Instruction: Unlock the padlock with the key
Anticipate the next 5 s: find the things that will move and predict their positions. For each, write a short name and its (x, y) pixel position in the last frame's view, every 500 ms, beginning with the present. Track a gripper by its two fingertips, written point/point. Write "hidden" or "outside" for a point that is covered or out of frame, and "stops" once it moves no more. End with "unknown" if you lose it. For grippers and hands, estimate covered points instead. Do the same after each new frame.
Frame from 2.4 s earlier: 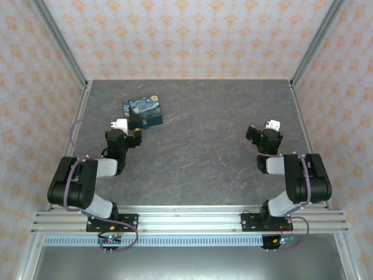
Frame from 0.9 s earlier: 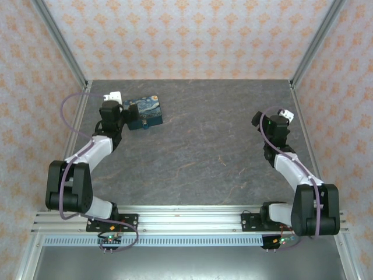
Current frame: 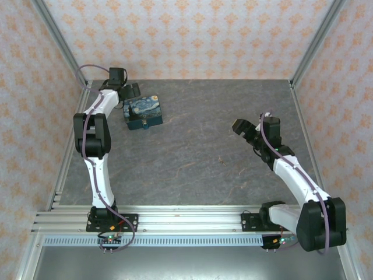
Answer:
blue Starry Night tin box: (143, 113) (152, 120) (184, 138) stops
robot's left gripper: (117, 95)/(134, 91) (136, 108)/(153, 103) (157, 124)/(174, 119) (158, 123)/(175, 117) (165, 135)/(181, 130) (165, 140)/(181, 134) (153, 137)/(171, 130) (156, 140)/(173, 133) stops
robot's right gripper: (237, 124)/(250, 133) (235, 125)/(247, 136) (222, 130)/(234, 140) (203, 131)/(212, 138) (201, 129)/(206, 133) (198, 126)/(206, 132) (213, 138)/(223, 142) (215, 156)/(223, 156) (215, 158)/(222, 158) (216, 160)/(222, 160) (218, 159)/(218, 159)

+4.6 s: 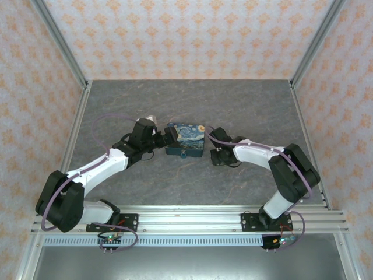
robot's left gripper: (158, 140)/(175, 133) (159, 137)/(175, 131) (168, 137)/(183, 132) (177, 138)/(192, 132) (177, 138)/(192, 133) (177, 139)/(192, 133) (177, 139)/(192, 133) (177, 138)/(192, 133) (177, 138)/(192, 133) (175, 138)/(190, 132) (174, 137)/(190, 131)
robot's right gripper: (217, 160)/(222, 160) (218, 160)/(218, 160) (214, 152)/(214, 152) (212, 153)/(212, 153) (213, 165)/(213, 165) (212, 165)/(220, 166) (209, 169)/(217, 170) (207, 169)/(214, 170) (200, 164)/(207, 165) (208, 164)/(215, 166) (205, 162)/(213, 165)

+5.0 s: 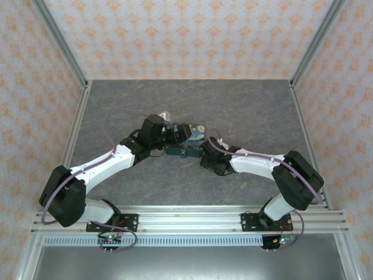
robot's right gripper: (205, 162)/(213, 165) (202, 162)/(210, 165) (201, 161)/(206, 163) (206, 164)/(206, 164) (211, 165)/(211, 165) (213, 171)/(214, 171) (210, 171)/(213, 172) (209, 163)/(217, 166) (203, 163)/(211, 165) (204, 169)/(210, 170) (203, 173)/(210, 174)

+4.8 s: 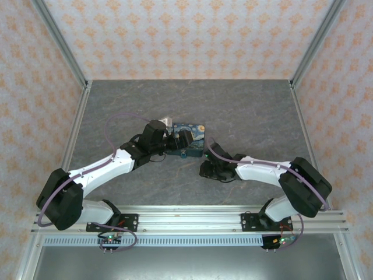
robot's left gripper: (175, 143)/(191, 137) (175, 143)/(191, 137) (175, 143)/(191, 137) (175, 143)/(191, 137) (175, 143)/(191, 137) (182, 144)/(196, 137) (194, 149)/(202, 144) (199, 153)/(205, 149) (202, 152)/(205, 150) (205, 151)/(205, 151) (204, 141)/(204, 141)
robot's right gripper: (203, 172)/(210, 173) (203, 174)/(210, 174) (207, 174)/(207, 174) (205, 172)/(205, 172) (211, 171)/(211, 171) (207, 165)/(207, 165) (205, 161)/(205, 161) (204, 159)/(204, 159) (204, 158)/(204, 158) (202, 158)/(207, 159) (215, 150)/(220, 153)

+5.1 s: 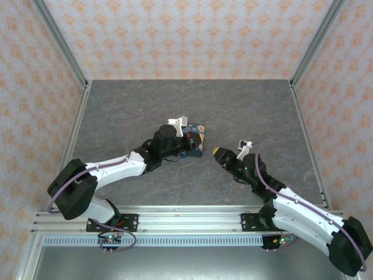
robot's left gripper: (202, 137)/(202, 137) (197, 130)/(197, 130) (197, 124)/(197, 124) (198, 124)/(198, 124) (198, 125)/(198, 125) (198, 125)/(198, 125) (197, 128)/(197, 128) (190, 129)/(193, 125) (194, 131)/(197, 127) (197, 129)/(198, 127) (198, 127)/(198, 127)
robot's right gripper: (215, 150)/(219, 153) (213, 138)/(215, 142) (208, 128)/(209, 132) (203, 127)/(204, 131) (200, 129)/(201, 132) (199, 132)/(199, 133) (199, 134)/(199, 134) stops

